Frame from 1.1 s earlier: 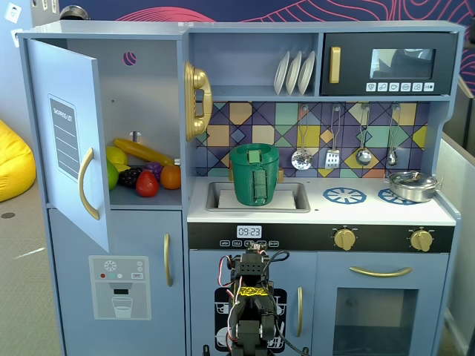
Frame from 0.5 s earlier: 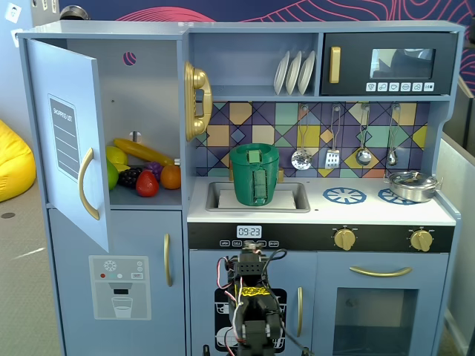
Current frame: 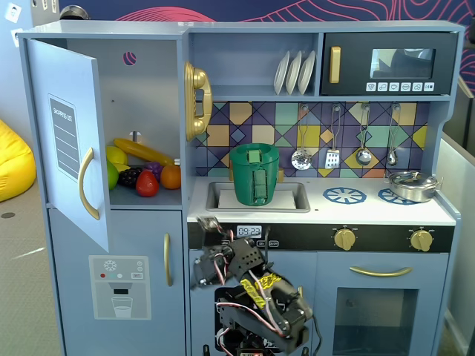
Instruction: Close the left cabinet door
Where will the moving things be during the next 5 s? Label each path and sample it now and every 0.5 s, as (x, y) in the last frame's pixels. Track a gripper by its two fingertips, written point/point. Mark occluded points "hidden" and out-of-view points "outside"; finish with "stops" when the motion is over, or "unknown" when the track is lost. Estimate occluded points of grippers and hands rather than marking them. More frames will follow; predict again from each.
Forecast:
blue cabinet door with shopping list: (69, 138) (69, 138) (69, 138) (69, 138) (79, 136) (99, 129) (106, 124) stops
gripper: (207, 297)/(207, 297) (153, 237)/(152, 237) (108, 211)/(108, 211) (72, 208)/(72, 208) (74, 196)/(74, 196) (109, 177)/(109, 177) (141, 166)/(141, 166) (156, 166)/(156, 166) (164, 168)/(164, 168) (197, 208)/(197, 208) (252, 276)/(252, 276)

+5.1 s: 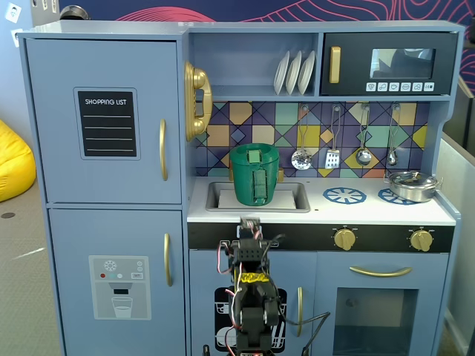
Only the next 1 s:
gripper: (257, 290)/(257, 290) (262, 330)/(262, 330) (263, 331)/(261, 331)

